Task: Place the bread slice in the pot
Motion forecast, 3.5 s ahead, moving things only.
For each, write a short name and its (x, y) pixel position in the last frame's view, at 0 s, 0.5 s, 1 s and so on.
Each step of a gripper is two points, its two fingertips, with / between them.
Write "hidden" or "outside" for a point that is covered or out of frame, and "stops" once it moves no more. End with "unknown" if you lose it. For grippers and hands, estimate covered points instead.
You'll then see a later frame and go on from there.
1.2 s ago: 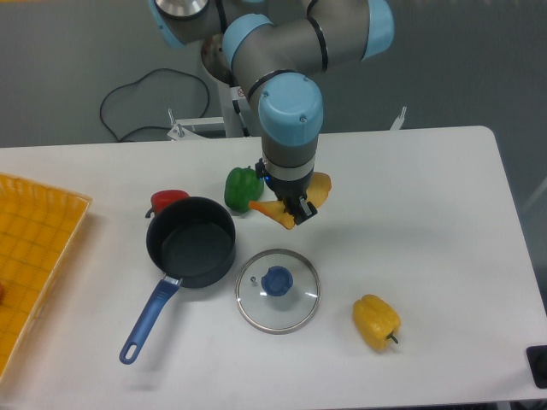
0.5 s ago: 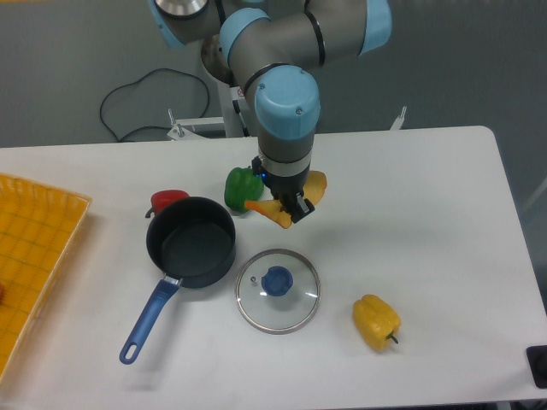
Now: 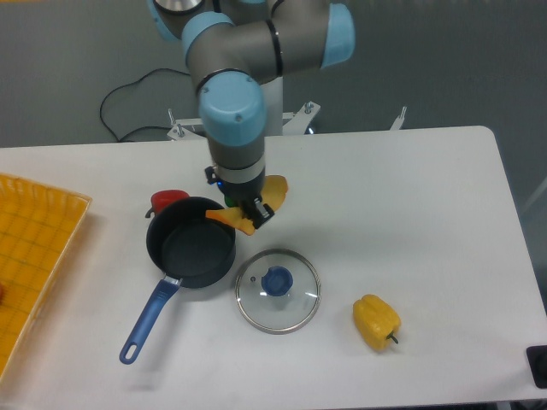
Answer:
bread slice: (250, 205) (225, 217) (200, 230) (195, 233) (193, 232) (193, 231) (193, 233) (195, 240)
robot gripper: (261, 221)/(246, 208) (235, 234)/(221, 221) (209, 247)/(195, 234) (202, 250)/(189, 238) (203, 255)/(183, 237) (206, 260)/(177, 235) (207, 263)/(173, 234) (205, 265)/(171, 236)

